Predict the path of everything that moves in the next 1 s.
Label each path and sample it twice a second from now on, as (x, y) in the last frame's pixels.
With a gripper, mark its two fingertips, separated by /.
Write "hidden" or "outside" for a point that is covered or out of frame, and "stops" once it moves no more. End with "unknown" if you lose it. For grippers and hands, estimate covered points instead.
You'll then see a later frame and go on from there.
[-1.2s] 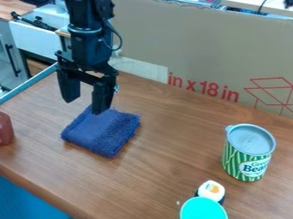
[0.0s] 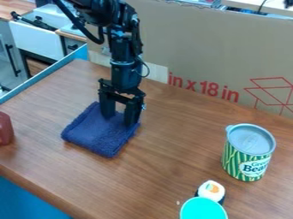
blue folded towel: (101, 130) (98, 134) (86, 150)
black robot gripper: (108, 117)/(130, 126) (104, 123)/(125, 132) (91, 137)/(114, 142)

